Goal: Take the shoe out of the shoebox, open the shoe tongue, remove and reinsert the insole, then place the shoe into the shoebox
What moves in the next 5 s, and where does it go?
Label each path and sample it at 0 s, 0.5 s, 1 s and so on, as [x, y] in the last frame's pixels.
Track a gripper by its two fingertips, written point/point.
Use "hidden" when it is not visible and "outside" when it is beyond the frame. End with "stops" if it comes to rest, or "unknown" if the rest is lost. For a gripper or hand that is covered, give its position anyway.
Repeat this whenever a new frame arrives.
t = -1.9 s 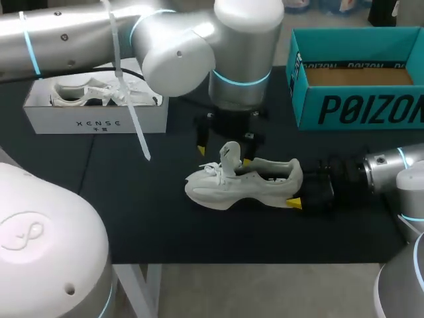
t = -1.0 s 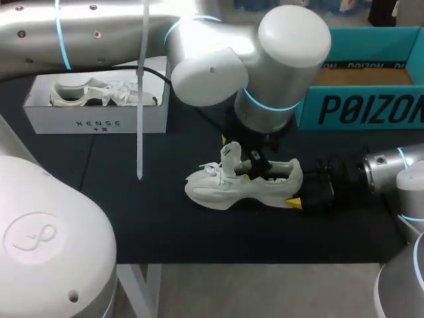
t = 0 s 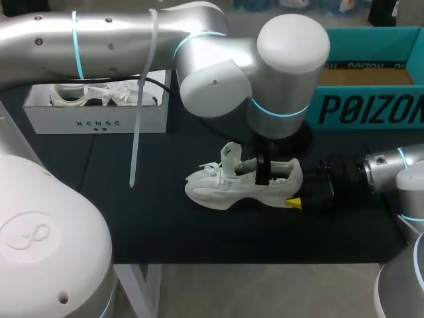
robot's left gripper: [260, 153]/[260, 183] [266, 164]/[265, 170] [264, 173]/[264, 173] [258, 191]/[258, 191] [258, 187]/[257, 194] [257, 186]/[254, 197] [257, 188]/[256, 195] [258, 189]/[258, 191] [263, 182]/[263, 182] [260, 171]/[260, 171] [260, 164]/[260, 164]

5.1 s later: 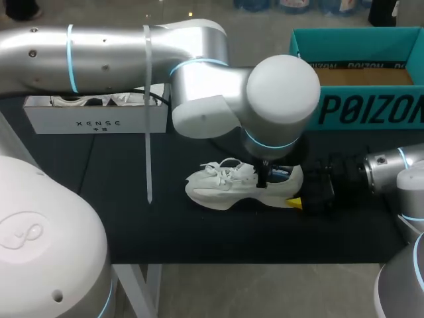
blue insole: [246, 182] [246, 182] [246, 182] [246, 182] [250, 180] [253, 179] [258, 177] [265, 175] [271, 173] [276, 171] [279, 170]
robot's left gripper: [259, 166]/[259, 166] [265, 169]/[265, 174] [271, 173]/[271, 177] [271, 174]/[271, 175] [273, 167]/[273, 167] [266, 163]/[266, 164] [283, 166]/[283, 167] [297, 162]/[297, 164] [279, 152]/[285, 179] [281, 157]/[285, 173] [288, 160]/[290, 169]

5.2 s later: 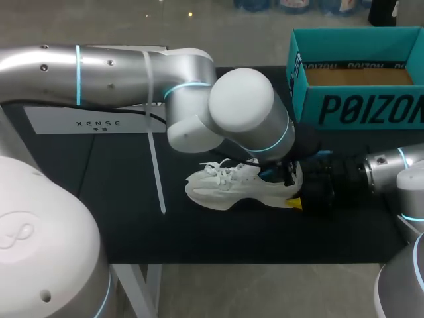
blue insole: [280, 169] [291, 137] [269, 106] [250, 77] [241, 59] [232, 44] [224, 39] [224, 37] stops
robot's left gripper: [291, 163]/[291, 165] [303, 131]/[304, 133] [279, 77]/[280, 78] [257, 73]/[257, 74] [255, 54]/[255, 56] [238, 21]/[238, 21] [229, 14]/[229, 13] [226, 6]/[226, 6] stops
robot's right gripper: [287, 204]/[283, 181] [287, 204]/[283, 181] [287, 204]/[283, 181] [287, 204]/[283, 181] [287, 204]/[283, 181] [287, 204]/[283, 181] [287, 204]/[283, 181] [287, 204]/[283, 181] [293, 201]/[290, 175] [312, 189]/[310, 162] [308, 179]/[306, 151]

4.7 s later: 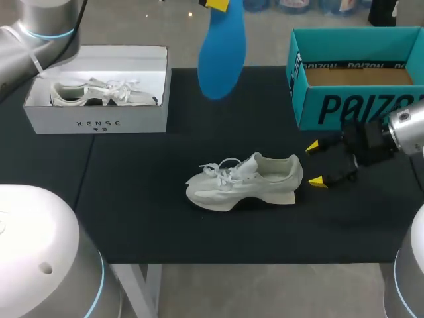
white sneaker: [244, 183] [244, 183] [244, 183] [244, 183] [244, 183] [244, 183] [244, 183] [244, 183] [245, 182] [251, 173] [261, 158]
robot's right gripper: [311, 185]/[309, 157] [306, 179]/[304, 151] [311, 173]/[308, 145] [311, 172]/[308, 143] [310, 171]/[307, 143] [293, 163]/[290, 135] [269, 170]/[266, 144] [271, 181]/[268, 156] [268, 175]/[266, 167] [272, 159]/[272, 158] [286, 138]/[286, 136]

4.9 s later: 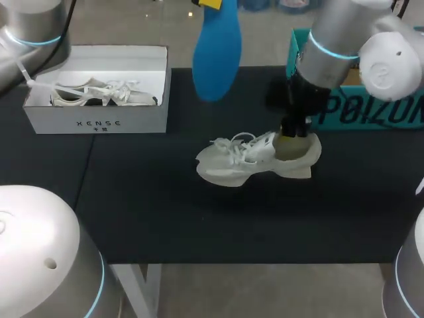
white sneaker: [259, 159] [267, 154] [268, 143] [267, 140] [274, 133] [277, 144] [280, 160] [282, 176] [276, 182] stops
robot's right gripper: [282, 141]/[282, 140] [289, 135]/[289, 134] [294, 129]/[294, 128] [293, 143]/[294, 143] [295, 143]/[296, 143] [298, 151]/[299, 151] [301, 165]/[302, 165] [300, 187]/[301, 187] [292, 193]/[293, 193] [282, 175]/[299, 179] [282, 131]/[306, 141]

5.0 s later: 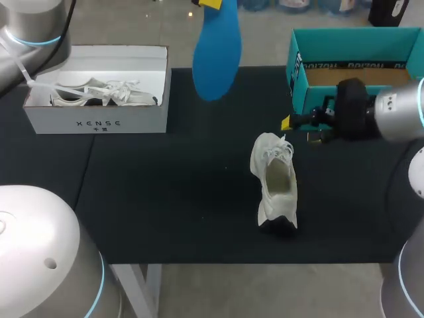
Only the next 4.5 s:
blue insole: [218, 36] [218, 36] [218, 36] [218, 36] [218, 36] [218, 36] [218, 36] [218, 36] [209, 54] [197, 76]
robot's left gripper: [219, 5]/[219, 4] [219, 5]/[219, 4] [219, 5]/[219, 4] [219, 5]/[219, 4] [219, 5]/[219, 4] [219, 5]/[219, 4] [219, 5]/[219, 4] [219, 5]/[219, 4] [219, 6]/[219, 6] [193, 55]/[193, 56]
robot's right gripper: [282, 131]/[306, 141] [293, 114]/[308, 130] [296, 111]/[308, 129] [307, 71]/[312, 102] [300, 70]/[300, 106] [261, 77]/[262, 115] [256, 81]/[254, 120] stops

